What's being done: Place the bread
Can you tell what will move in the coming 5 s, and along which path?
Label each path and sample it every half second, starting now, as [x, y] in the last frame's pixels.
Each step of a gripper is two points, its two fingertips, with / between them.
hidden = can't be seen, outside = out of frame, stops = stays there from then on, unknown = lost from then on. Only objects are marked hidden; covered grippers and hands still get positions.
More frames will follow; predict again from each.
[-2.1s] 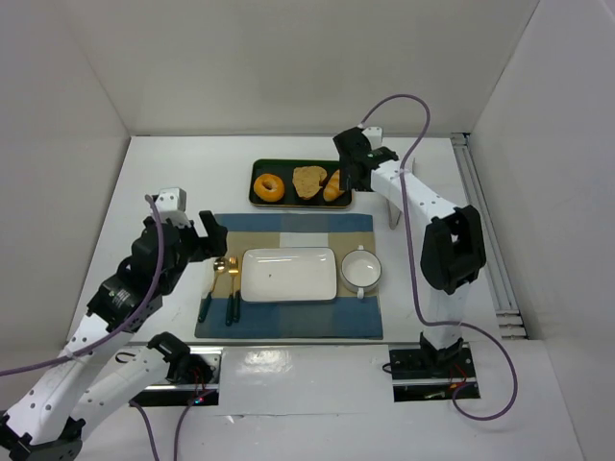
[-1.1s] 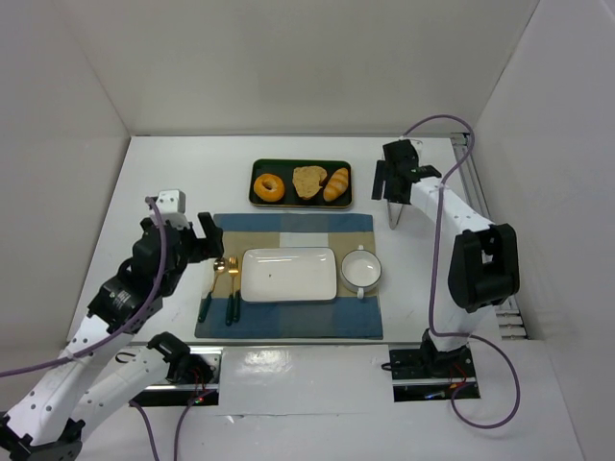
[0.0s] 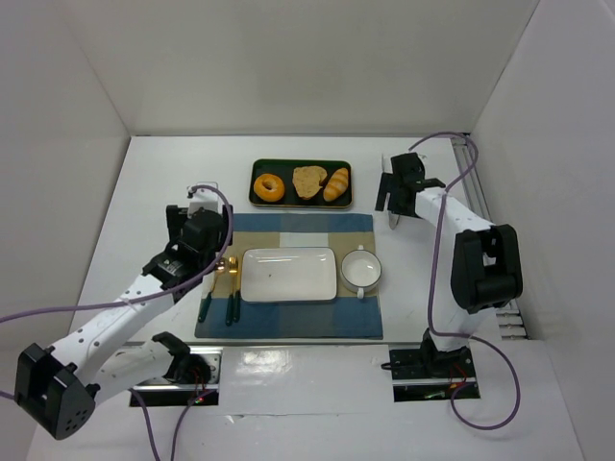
metal tongs: [397, 190] [397, 190] [397, 190] [397, 190] [395, 188] [391, 182] [376, 163] [351, 163] [333, 168] [334, 170] [341, 173]
robot's left gripper: [183, 222]/[219, 222] [181, 215]/[217, 213] [173, 212]/[211, 208] [166, 215]/[205, 210] [159, 217]/[199, 212] [165, 223]/[204, 217] [174, 228]/[211, 222] [179, 226]/[216, 220] [182, 227]/[218, 222] stops
robot's right gripper: [385, 208]/[414, 214] [384, 201]/[411, 207] [383, 203]/[409, 209] [381, 199]/[405, 205] [386, 198]/[398, 201] [390, 192]/[399, 195] [372, 171]/[382, 172] [346, 174]/[355, 175] [332, 174]/[340, 174] [333, 183]/[343, 183] [341, 181]/[352, 180]

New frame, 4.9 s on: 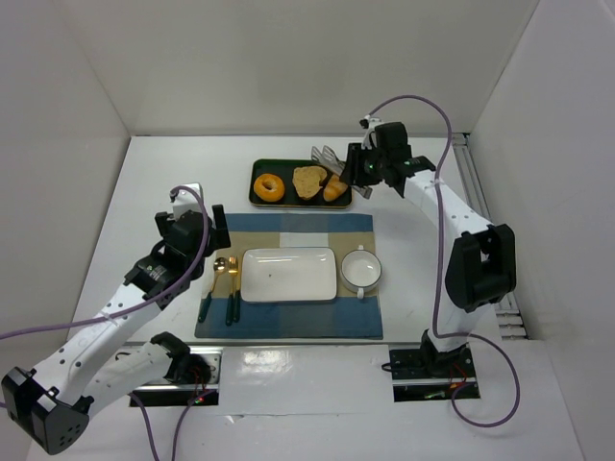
metal tongs: [341, 171] [343, 184] [340, 189] [337, 189] [335, 187] [332, 181] [331, 204] [329, 240] [328, 265] [328, 265] [330, 248]
bread slice: [307, 181] [307, 181] [307, 181] [306, 181] [304, 180] [302, 175] [295, 200] [287, 243] [286, 275] stops
robot's right gripper: [340, 179]/[352, 178] [342, 192]/[354, 191] [340, 195]/[351, 195] [336, 196]/[347, 196] [337, 197]/[341, 197] [331, 186]/[336, 185] [333, 208]/[338, 206] [332, 252]/[336, 250] [333, 273]/[337, 270] [330, 273]/[339, 267] [330, 268]/[341, 261]

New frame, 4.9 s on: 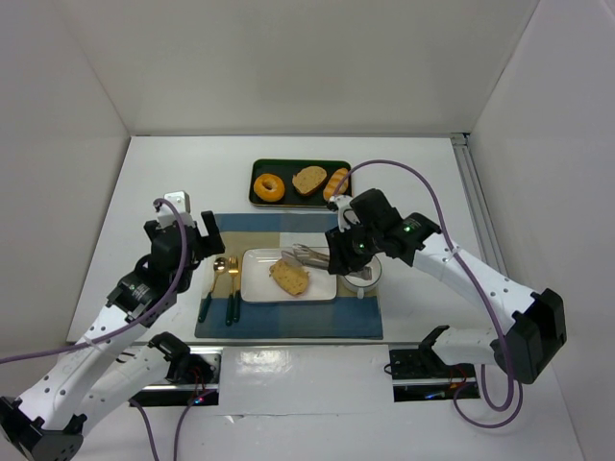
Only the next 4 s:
metal tongs: [327, 262] [338, 213] [371, 173] [395, 173] [392, 184] [391, 195] [392, 202] stops
robot's right gripper: [329, 271]/[340, 264] [331, 233]/[344, 229] [368, 178]/[382, 178] [393, 179]/[407, 182] [386, 194]/[399, 197] [383, 208]/[396, 210] [386, 211]/[402, 214] [383, 210]/[411, 215] [363, 161]/[394, 166]

